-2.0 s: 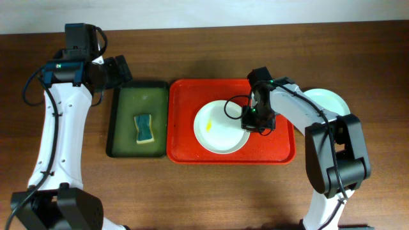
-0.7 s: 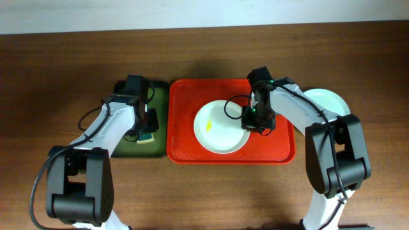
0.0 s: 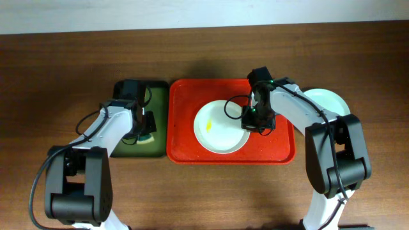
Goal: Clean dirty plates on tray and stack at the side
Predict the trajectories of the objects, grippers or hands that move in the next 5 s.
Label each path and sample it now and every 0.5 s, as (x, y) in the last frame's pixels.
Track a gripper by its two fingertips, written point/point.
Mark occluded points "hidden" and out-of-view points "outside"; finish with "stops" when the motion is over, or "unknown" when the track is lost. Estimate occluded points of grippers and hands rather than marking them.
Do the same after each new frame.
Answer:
green and yellow sponge: (144, 131) (142, 120) (141, 117) (142, 125) (150, 125) (167, 124) (186, 124) (205, 123) (206, 124) (197, 122) (156, 114)
white plate: (222, 127) (222, 127) (222, 127) (222, 127) (219, 126) (217, 126) (214, 126) stops
robot's left gripper: (143, 131)/(145, 130) (138, 110)/(138, 110) (138, 112)/(138, 112) (144, 120)/(144, 120) (154, 120)/(154, 120) (172, 107)/(172, 107) (200, 119)/(200, 119) (211, 123)/(211, 123) (198, 113)/(198, 113) (221, 131)/(221, 131) (154, 111)/(154, 111)
robot's right gripper: (250, 130)/(250, 131) (248, 130)/(253, 131) (248, 130)/(253, 131) (249, 130)/(252, 130) (247, 130)/(248, 130) (241, 129)/(241, 129) stops

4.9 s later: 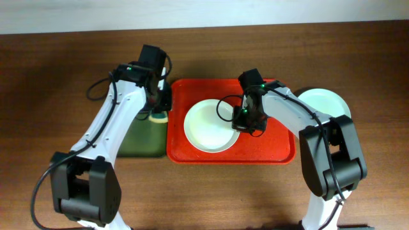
green and yellow sponge: (158, 111) (145, 125) stops
white plate: (212, 126) (212, 126) (212, 126) (212, 126) (212, 125) (212, 124) (195, 95) (159, 74) (127, 61) (142, 67) (202, 81)
robot's left gripper: (163, 107)/(163, 107) (145, 122)/(145, 122) (139, 126)/(147, 125) (90, 99)/(123, 85) stops
robot's right gripper: (239, 131)/(239, 131) (239, 131)/(239, 131) (239, 131)/(239, 131) (239, 130)/(239, 130) (240, 129)/(240, 130) (239, 126)/(239, 126) (233, 96)/(233, 96) (186, 84)/(186, 84) (153, 54)/(154, 54) (149, 52)/(149, 52) (199, 80)/(199, 80)

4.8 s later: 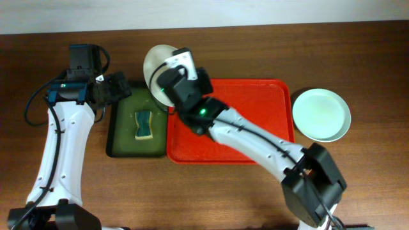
white plate: (164, 75) (260, 89) (320, 113) stops
robot's right gripper: (192, 69)/(192, 69) (274, 84)/(274, 84) (349, 125)/(350, 125) (339, 125)/(360, 142) (321, 147)/(322, 147) (319, 126)/(322, 128) (257, 116)/(284, 115) (256, 117)/(283, 115) (276, 115)/(314, 101) (310, 169)/(357, 154) (288, 137)/(330, 124)

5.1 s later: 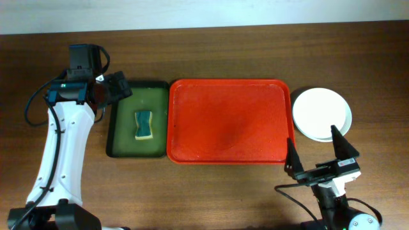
robot's left gripper: (90, 100)/(123, 86) (90, 100)/(123, 86) (90, 100)/(123, 86) (90, 100)/(123, 86) (90, 100)/(123, 86) (90, 100)/(123, 86) (89, 99)/(122, 85) (68, 100)/(106, 83) (96, 162)/(127, 149) (95, 149)/(126, 141) (100, 148)/(136, 147)
robot's right gripper: (289, 134)/(330, 123) (290, 137)/(324, 134) stops

